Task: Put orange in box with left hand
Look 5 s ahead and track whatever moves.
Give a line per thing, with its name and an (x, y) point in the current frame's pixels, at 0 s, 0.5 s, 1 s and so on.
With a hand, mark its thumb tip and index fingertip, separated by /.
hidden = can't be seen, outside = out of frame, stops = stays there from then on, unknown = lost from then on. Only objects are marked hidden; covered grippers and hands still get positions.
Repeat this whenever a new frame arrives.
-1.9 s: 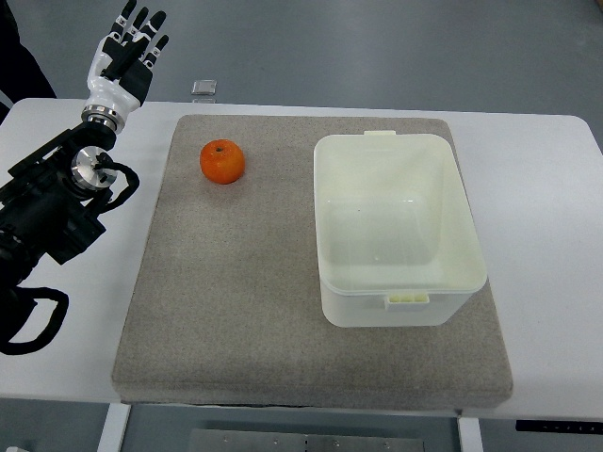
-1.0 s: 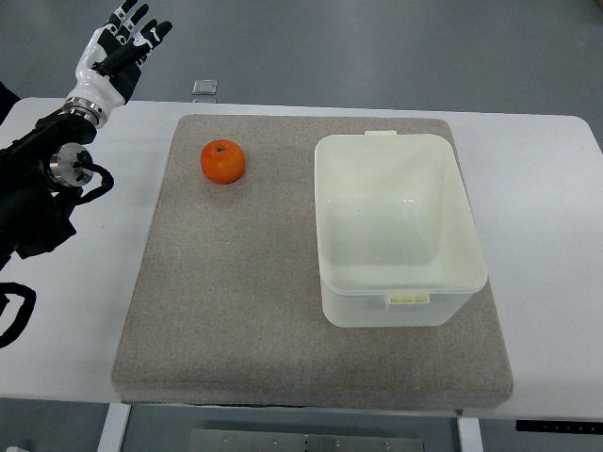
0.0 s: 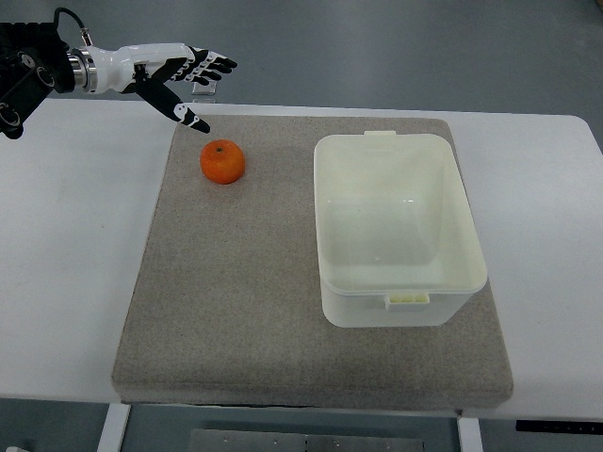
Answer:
orange: (222, 161) (222, 161) (222, 161) (222, 161) (222, 161) (222, 162) (220, 165) (215, 171) (215, 162) (214, 128) (240, 93)
left robot hand: (208, 131)/(236, 64) (185, 149)/(227, 93) (189, 157)/(237, 106) (195, 172)/(247, 124) (202, 190)/(253, 142) (205, 199)/(256, 153) (206, 200)/(252, 159) (211, 196)/(245, 169) (213, 188)/(241, 162) (215, 156)/(242, 126) (241, 123)/(270, 89)

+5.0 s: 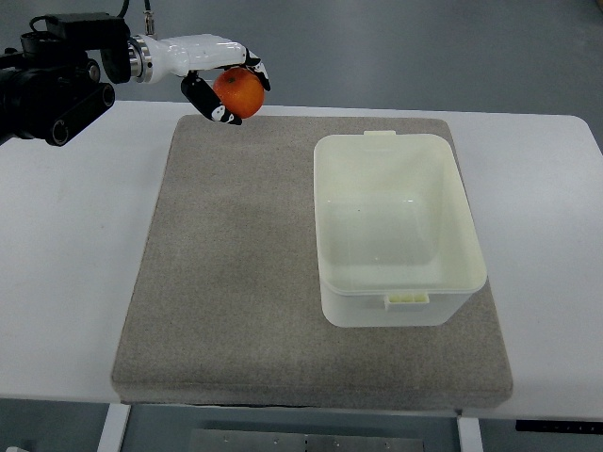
orange: (238, 93) (302, 88) (366, 147) (396, 183) (408, 206) (403, 213) (399, 217) (394, 207) (393, 201) (386, 205) (374, 214)
left robot hand: (240, 123)/(269, 89) (299, 123)/(338, 86) (354, 184)/(408, 153) (382, 219)/(437, 192) (396, 239)/(446, 213) (390, 245)/(439, 221) (386, 249)/(435, 224) (380, 250)/(446, 216) (376, 217)/(445, 174) (341, 152)/(381, 104) (283, 72)/(277, 20)

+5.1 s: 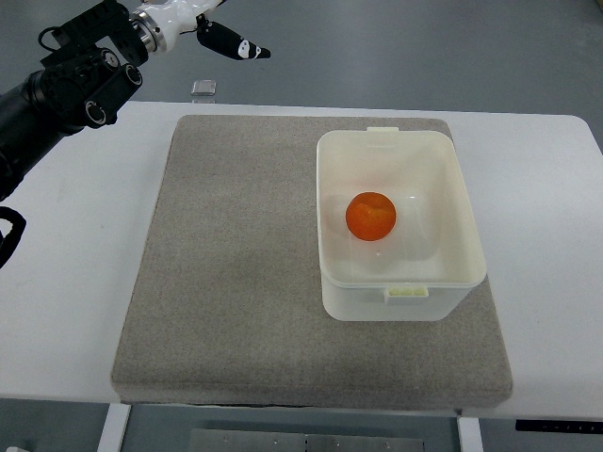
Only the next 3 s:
left robot hand: (269, 54)/(253, 0) (209, 1)/(164, 0) (181, 21)/(148, 0) (170, 50)/(154, 41) (159, 48)/(147, 42) (148, 39)/(137, 34) (139, 18)/(128, 14)

